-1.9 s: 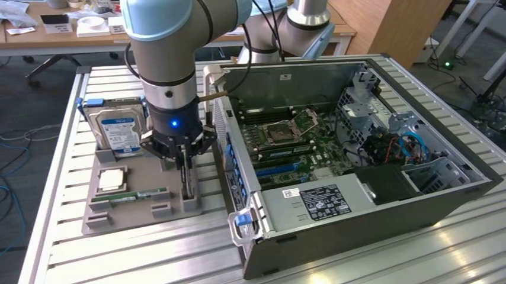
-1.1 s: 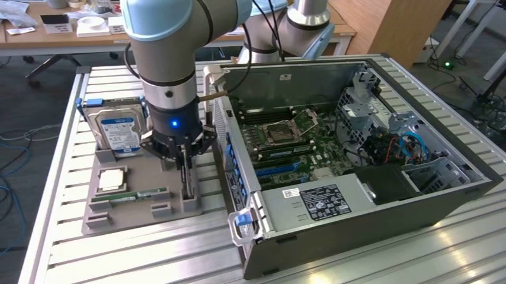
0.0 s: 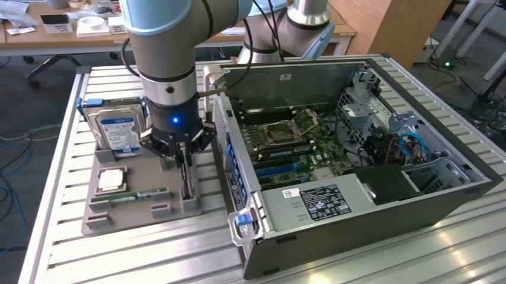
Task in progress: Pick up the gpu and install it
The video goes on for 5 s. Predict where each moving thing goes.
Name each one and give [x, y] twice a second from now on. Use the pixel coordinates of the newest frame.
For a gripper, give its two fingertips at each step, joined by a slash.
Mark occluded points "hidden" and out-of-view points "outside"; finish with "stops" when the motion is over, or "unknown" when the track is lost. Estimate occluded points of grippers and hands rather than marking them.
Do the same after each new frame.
graphics card: [184, 165] [184, 161] [183, 156] [183, 151] [182, 148] [182, 145] [181, 143] [181, 141] [181, 139] [181, 136] [181, 133]
gripper: [188, 161]/[180, 162] [188, 156]/[179, 157] [187, 150]/[179, 151] [187, 145]/[178, 146] [186, 142]/[177, 143] [186, 139]/[177, 140] [186, 138]/[177, 139] [186, 136]/[177, 137] stops

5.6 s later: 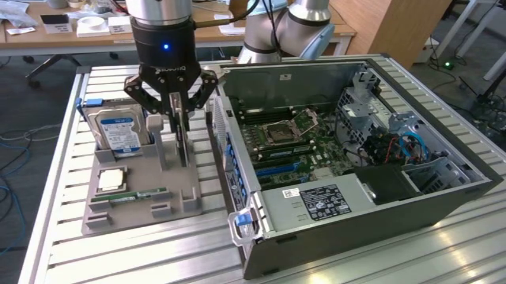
graphics card: [180, 129] [180, 128] [179, 128] [179, 128] [179, 128] [179, 123] [179, 118] [178, 112] [177, 106] [177, 104] [179, 103]
gripper: [185, 128]/[176, 129] [185, 125]/[175, 127] [185, 125]/[175, 127] [185, 125]/[175, 127] [185, 125]/[175, 127] [185, 123]/[175, 124] [184, 117]/[174, 118] [184, 112]/[174, 113] [184, 106]/[173, 107] [183, 101]/[172, 102] [183, 101]/[172, 102]

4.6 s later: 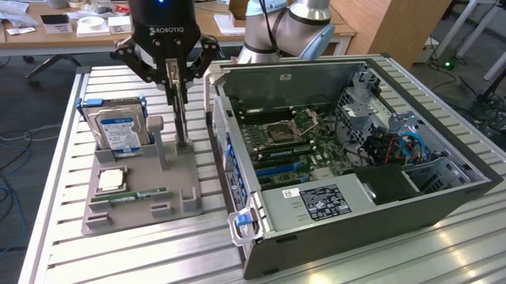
graphics card: [177, 103] [180, 102] [184, 101] [191, 98] [197, 95] [203, 92] [210, 89] [224, 88] [239, 87] [253, 86] [266, 85]
gripper: [183, 101]/[172, 102] [184, 101]/[173, 102] [190, 100]/[179, 101] [198, 99]/[187, 100] [201, 91]/[190, 92] [204, 88]/[193, 89] [213, 87]/[202, 88] [226, 86]/[216, 87] [239, 85]/[230, 86] [253, 84]/[243, 84] [266, 83]/[257, 83]

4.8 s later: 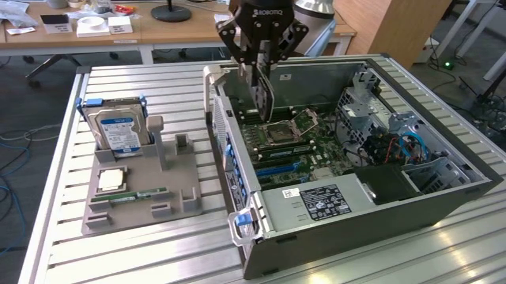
graphics card: [261, 85] [274, 85] [287, 84] [300, 83] [311, 81] [323, 80] [333, 80] [343, 79] [353, 78] [361, 77] [364, 77]
gripper: [261, 83]/[251, 84] [273, 82]/[264, 83] [286, 81]/[277, 82] [298, 80]/[289, 80] [309, 79]/[301, 79] [321, 78]/[312, 78] [331, 77]/[324, 77] [342, 76]/[334, 76] [353, 75]/[345, 75] [363, 74]/[355, 75] [367, 74]/[360, 74]

